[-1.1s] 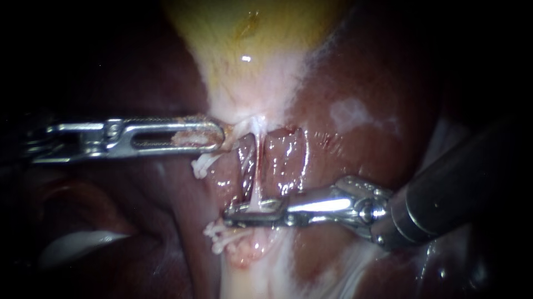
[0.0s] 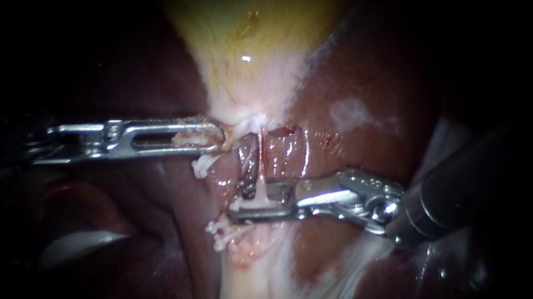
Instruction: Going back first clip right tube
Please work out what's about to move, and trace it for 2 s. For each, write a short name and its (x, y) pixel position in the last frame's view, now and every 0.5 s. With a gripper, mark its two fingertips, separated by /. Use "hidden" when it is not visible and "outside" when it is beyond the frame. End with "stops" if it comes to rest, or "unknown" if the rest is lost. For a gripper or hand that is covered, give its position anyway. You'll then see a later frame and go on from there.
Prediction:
right gripper: (245, 188)/(229, 214) (247, 177)/(238, 215) (278, 165)/(272, 210) (312, 142)/(312, 194) (316, 144)/(316, 197)

